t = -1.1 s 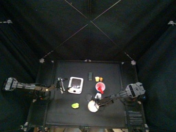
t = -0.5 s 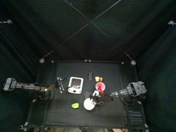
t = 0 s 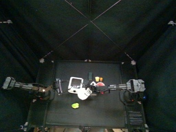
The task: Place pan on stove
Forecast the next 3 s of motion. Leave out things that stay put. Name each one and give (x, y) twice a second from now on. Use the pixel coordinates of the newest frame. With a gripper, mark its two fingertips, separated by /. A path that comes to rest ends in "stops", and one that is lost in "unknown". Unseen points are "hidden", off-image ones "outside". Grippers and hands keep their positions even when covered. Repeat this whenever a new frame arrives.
white round pan: (83, 94) (78, 87) (76, 85) (76, 84) stops
robot's right gripper: (86, 90)/(86, 90) (81, 83)/(82, 83) (79, 81)/(79, 81) (78, 80)/(79, 80) (78, 80)/(79, 79) (78, 80)/(80, 78) (77, 80)/(80, 78)

